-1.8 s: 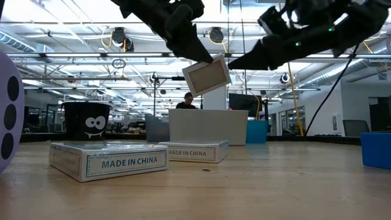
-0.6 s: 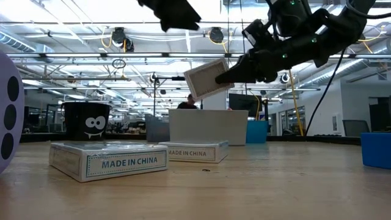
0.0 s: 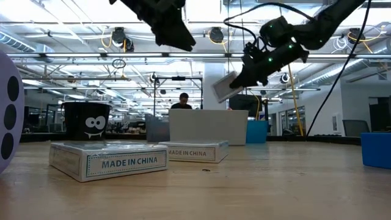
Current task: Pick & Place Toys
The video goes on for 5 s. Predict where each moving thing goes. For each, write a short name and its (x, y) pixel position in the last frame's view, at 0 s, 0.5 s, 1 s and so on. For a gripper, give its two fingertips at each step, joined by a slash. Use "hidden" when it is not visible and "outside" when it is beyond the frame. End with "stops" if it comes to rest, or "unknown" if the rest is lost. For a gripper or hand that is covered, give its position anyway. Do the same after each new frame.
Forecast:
playing card box: (228, 86) (230, 105) hidden hidden hidden hidden hidden hidden hidden hidden hidden
playing card box: (108, 160) (108, 160) (108, 160) (108, 160) (108, 160) (108, 160) (108, 160) (130, 160) (168, 156) (205, 148) (208, 148)
playing card box: (194, 151) (194, 151) (194, 151) (194, 151) (194, 151) (194, 151) (194, 151) (194, 151) (211, 149) (242, 146) (244, 146)
robot's left gripper: (193, 50)/(196, 44) (198, 49)/(202, 43) (198, 49)/(202, 44) (198, 49)/(202, 43) (198, 49)/(202, 43) (196, 57)/(201, 50) (203, 75)/(200, 59) (111, 145)/(67, 140) (182, 141)/(178, 144) (207, 129)/(209, 130) (226, 115)/(230, 115)
robot's right gripper: (232, 83)/(233, 84) (235, 100)/(237, 101) (234, 112)/(236, 113) (235, 115)/(239, 116) (234, 104)/(242, 105) (235, 86)/(241, 87) (245, 59)/(246, 64) (252, 45)/(249, 54) (257, 24)/(251, 35) (261, 38)/(255, 48) (247, 69)/(239, 75)

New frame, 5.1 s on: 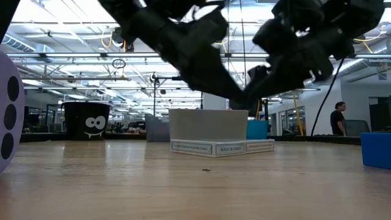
playing card box: (244, 146) (244, 146) (259, 146) (273, 146) (279, 147) (280, 147) (279, 147) (277, 147) (276, 146) stops
robot's left gripper: (239, 98)/(242, 96) (222, 72)/(225, 67) (222, 74)/(225, 70) (219, 79)/(222, 75) stops
robot's right gripper: (249, 93)/(240, 95) (254, 133)/(237, 127) (263, 160)/(247, 154) (291, 140)/(269, 135) (283, 140)/(261, 132) (279, 141)/(258, 135) (296, 136)/(270, 136) (307, 156)/(279, 150) (272, 91)/(253, 94) (266, 39)/(243, 56) (273, 118)/(253, 112)

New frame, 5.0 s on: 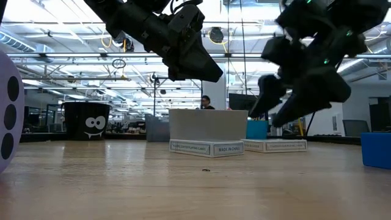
playing card box: (207, 148) (207, 148) (207, 148) (207, 148) (207, 148) (207, 148) (207, 148) (207, 148) (208, 144) (206, 137) (203, 148)
playing card box: (274, 145) (273, 145) (265, 104) (255, 68) (247, 96) (244, 112) (247, 120) hidden hidden hidden hidden
robot's left gripper: (219, 79)/(223, 73) (218, 81)/(221, 76) (218, 80)/(222, 75) (219, 79)/(223, 74) (219, 79)/(222, 74) (220, 78)/(223, 74) (220, 78)/(223, 73) (233, 53)/(239, 29) (232, 116)/(222, 125) (217, 153)/(202, 165) (219, 151)/(209, 162)
robot's right gripper: (273, 118)/(253, 112) (284, 155)/(266, 148) (275, 126)/(264, 126) (247, 60)/(249, 60) (239, 96)/(246, 94) (241, 106)/(250, 104) (236, 84)/(243, 82) (244, 43)/(246, 49) (247, 44)/(246, 50) (249, 49)/(248, 55) (250, 52)/(249, 58)

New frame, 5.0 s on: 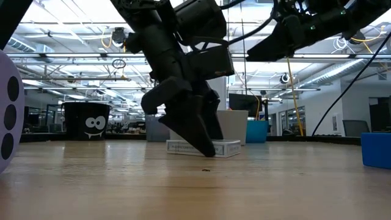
playing card box: (203, 148) (211, 68) (207, 37) (203, 38) (205, 36) (209, 46) (227, 78) (239, 102) (241, 112) hidden hidden
robot's left gripper: (219, 151)/(209, 162) (225, 94)/(227, 95) (211, 13)/(217, 20) (215, 26)/(218, 45) (215, 28)/(220, 45) (210, 22)/(224, 31) (176, 42)/(190, 35) (162, 64)/(177, 54) (162, 65)/(178, 55) (166, 65)/(180, 53) (169, 61)/(173, 33)
robot's right gripper: (250, 52)/(249, 58) (250, 51)/(248, 57) (245, 33)/(243, 55) (223, 27)/(223, 51) (216, 36)/(216, 50) (219, 44)/(219, 48) (230, 69)/(231, 70) (247, 104)/(249, 104) (241, 101)/(243, 101) (238, 98)/(243, 100) (239, 56)/(240, 64)

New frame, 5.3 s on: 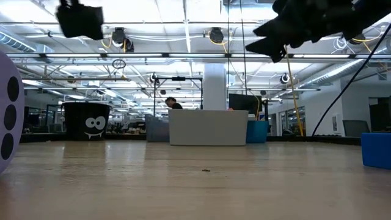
purple foam die: (5, 112) (5, 108) (7, 90) (40, 80) (145, 31) (201, 19) (183, 64) (166, 110) (162, 122) (161, 126) (161, 127)
robot's left gripper: (106, 38)/outside outside outside (46, 29)/outside outside (183, 1)/outside (168, 61)/(177, 61) (166, 97)/(173, 101) (164, 113)/(171, 118) (163, 113)/(171, 120) (166, 105)/(176, 112)
robot's right gripper: (254, 35)/(248, 48) (267, 10)/(255, 27) (264, 14)/(254, 30) (265, 14)/(254, 30) (264, 13)/(254, 29) (264, 13)/(254, 28) (257, 8)/(248, 20) (254, 19)/(248, 29) (254, 19)/(248, 30) (254, 20)/(248, 31) (252, 23)/(247, 34)

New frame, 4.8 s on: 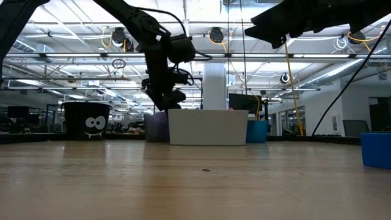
robot's left gripper: (163, 111)/(172, 119) (169, 79)/(181, 80) (171, 48)/(182, 34) (169, 57)/(179, 44) (167, 60)/(178, 47) (166, 62)/(178, 49) (166, 62)/(178, 49) (165, 64)/(176, 51) (168, 58)/(180, 41) (185, 47)/(193, 23) (200, 35)/(205, 9)
robot's right gripper: (253, 21)/(248, 31) (253, 20)/(247, 33) outside/(252, 2) outside outside/(390, 37) outside outside outside outside (247, 24)/(242, 31) (242, 17)/(242, 22)

